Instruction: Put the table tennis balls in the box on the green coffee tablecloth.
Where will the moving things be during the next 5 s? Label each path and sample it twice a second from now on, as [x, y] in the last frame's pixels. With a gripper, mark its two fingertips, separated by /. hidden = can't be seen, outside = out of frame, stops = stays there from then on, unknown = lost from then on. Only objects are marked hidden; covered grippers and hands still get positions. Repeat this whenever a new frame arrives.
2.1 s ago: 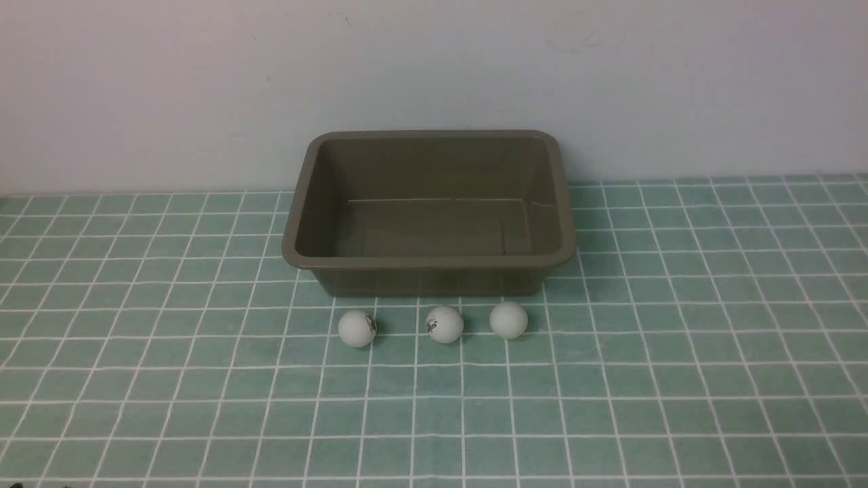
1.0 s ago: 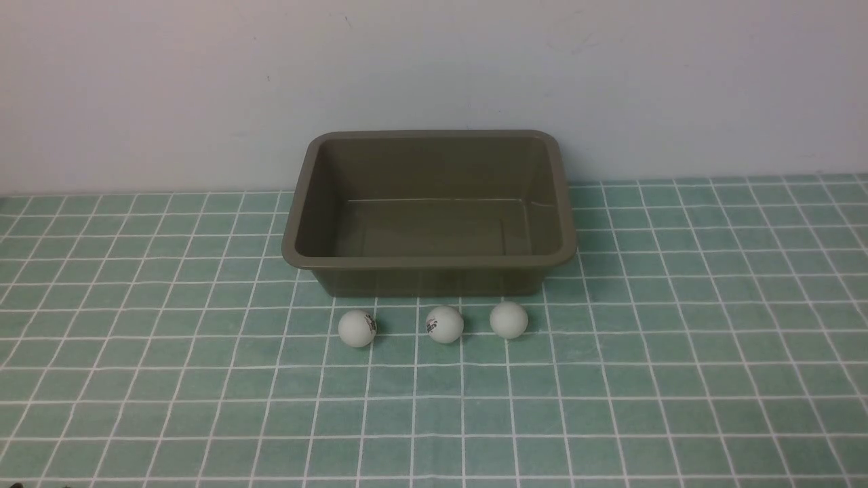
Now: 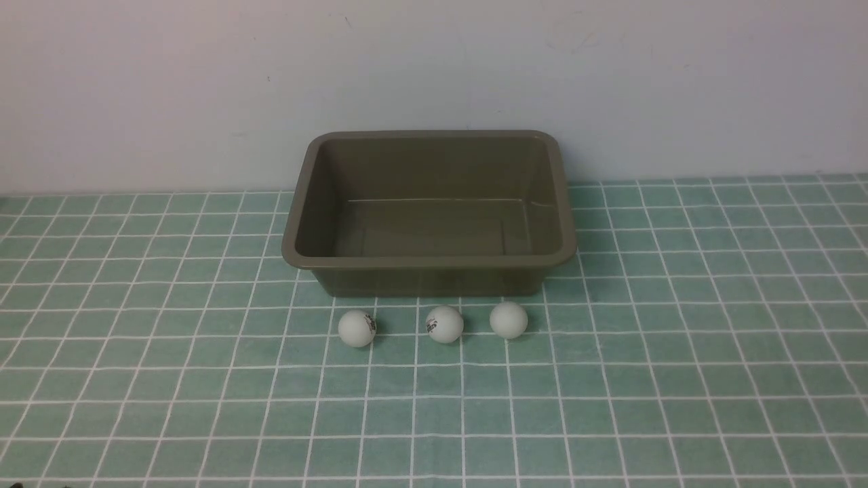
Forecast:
robot's left gripper: outside outside [36, 484]/[73, 486] [39, 442]/[63, 434] [92, 425]/[127, 440] [158, 364]/[212, 393] [222, 306]/[269, 326] [302, 306]/[339, 319] [331, 300]/[372, 310] [344, 305]/[382, 315] [349, 320]/[387, 330]
robot's right gripper: outside outside outside outside outside outside [760, 427]/[796, 383] [758, 380]/[795, 341] [763, 369]/[803, 331] [767, 365]/[807, 326] [768, 363]/[808, 324]

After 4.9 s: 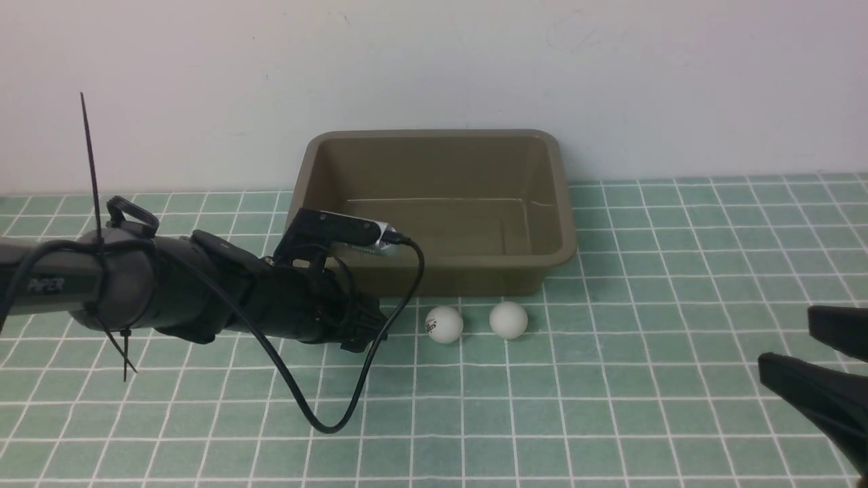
white table tennis ball: hidden hidden [389, 195] [378, 188] [382, 202] [387, 219] hidden hidden hidden hidden hidden
white table tennis ball: [443, 324] [443, 324] [443, 324] [443, 324] [443, 324] [443, 324] [444, 322] [445, 319] [455, 315] [490, 305] [490, 305]
robot's left gripper: [347, 315]/[385, 325] [357, 328]/[384, 336] [411, 298]/[436, 312] [373, 180]/[398, 202] [337, 120]/[387, 143] [431, 303]/[464, 326] [448, 334]/[490, 356] [443, 315]/[485, 333] [439, 319]/[459, 329] [473, 279]/[473, 279] [518, 178]/[524, 182]

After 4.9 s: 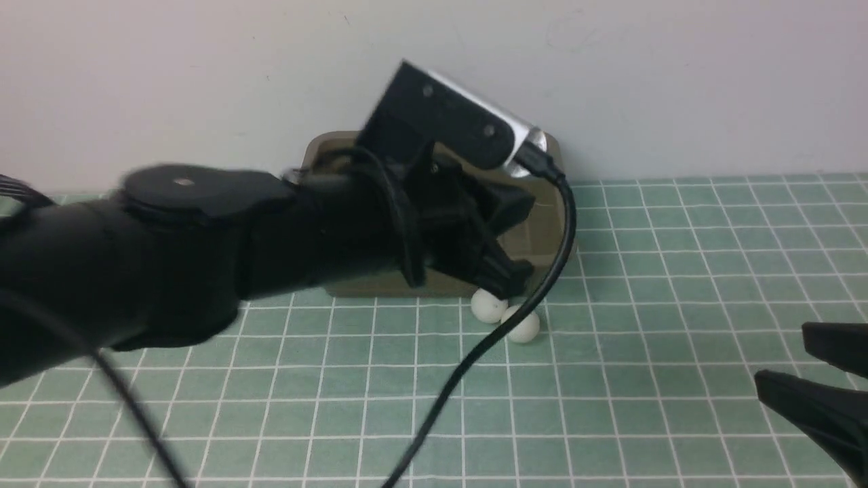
robot's left gripper: [530, 221]/[530, 221] [532, 254]/[582, 319] [256, 306]/[305, 341] [282, 285]/[332, 318] [282, 285]/[332, 318] [282, 286]/[333, 318] [283, 286]/[333, 318] [285, 283]/[336, 314] [289, 275]/[340, 307] stops
robot's right gripper: [763, 382]/[801, 343] [759, 362]/[798, 326] [729, 359]/[763, 329] [612, 287]/[639, 266] [522, 327]/[562, 315] [501, 308]/[542, 300] [504, 322]/[545, 314] [503, 318]/[538, 313] [504, 322]/[530, 318] [494, 321]/[533, 315] [483, 323]/[521, 310]

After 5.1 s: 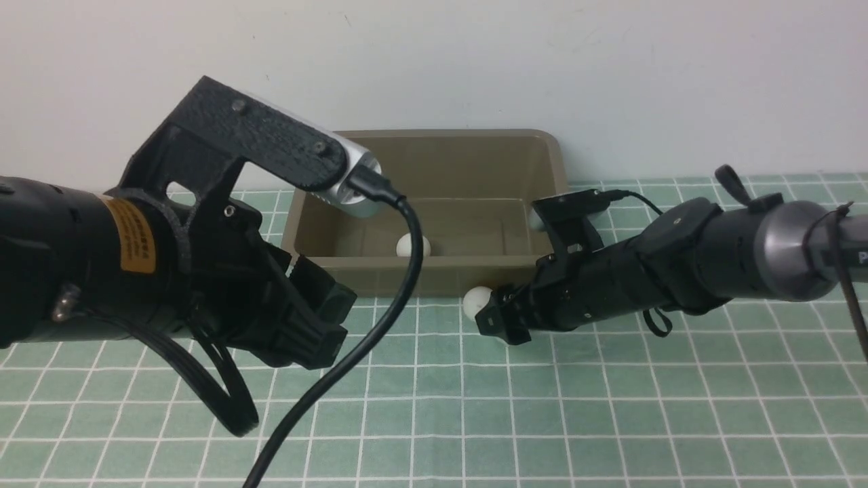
white table tennis ball: hidden hidden hidden [507, 278] hidden [460, 225] [451, 216] [436, 202] [444, 199] [468, 199] [479, 200]
robot's right gripper: [485, 320]/[524, 307] [489, 332]/[526, 319] [494, 301]/[520, 288] [492, 289]/[516, 273] [465, 193]/[489, 182] [477, 204]/[510, 182] [548, 49]/[591, 23] [607, 25]/[659, 9] [605, 45]/[653, 28] outside [672, 273]/[708, 258]

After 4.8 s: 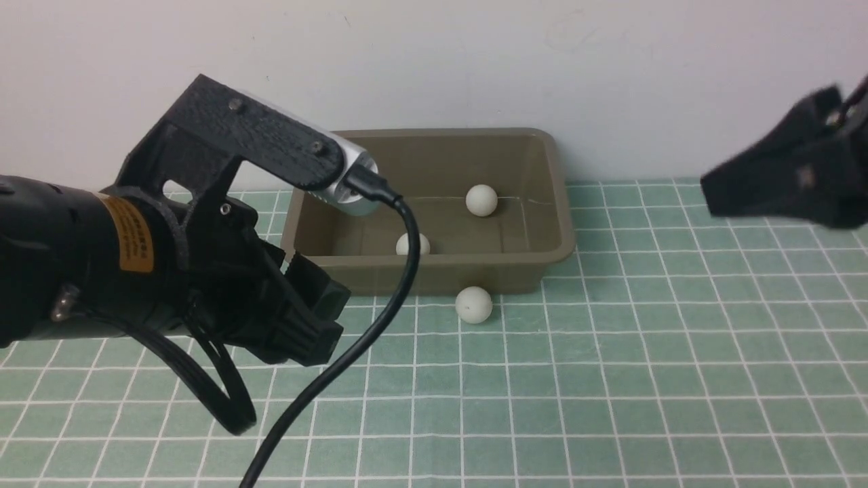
white table tennis ball: [481, 201] [476, 199] [460, 201] [452, 202] [457, 202] stops
robot's left gripper: [286, 267]/[337, 298] [322, 290]/[371, 318] [327, 280]/[375, 308] [316, 299]/[364, 328] stops
robot's right gripper: [702, 216]/[741, 201] [654, 261]/[690, 246] [549, 288]/[580, 276] [495, 324]/[534, 312] [459, 315]/[502, 307] [451, 298]/[495, 295] [456, 313]/[499, 306] [458, 321]/[501, 314] [452, 316]/[494, 309] [450, 310]/[492, 304] [457, 309]/[486, 305]

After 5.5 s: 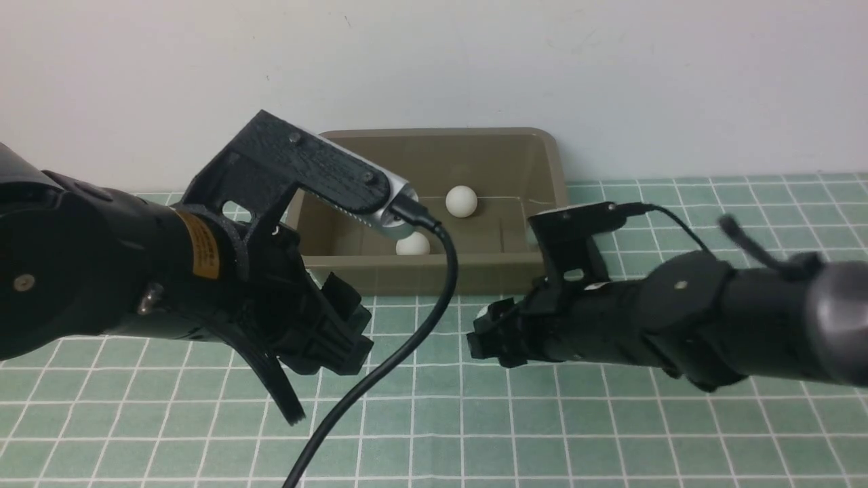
white table tennis ball: [492, 323] [496, 245] [491, 211] [474, 243] [458, 263] [449, 263] [450, 263] [455, 263] [463, 263] stops
robot's left gripper: [309, 293]/[357, 323] [310, 293]/[358, 323] [310, 292]/[358, 323] [310, 292]/[358, 323] [323, 270]/[371, 300] [327, 269]/[375, 298] [329, 269]/[378, 298] [335, 265]/[384, 293] [338, 267]/[387, 294] [354, 237]/[405, 261] [344, 227]/[393, 257]
robot's right gripper: [482, 329]/[512, 320] [482, 209]/[513, 201] [482, 220]/[515, 211] [611, 40]/[664, 9] outside outside outside outside outside outside outside

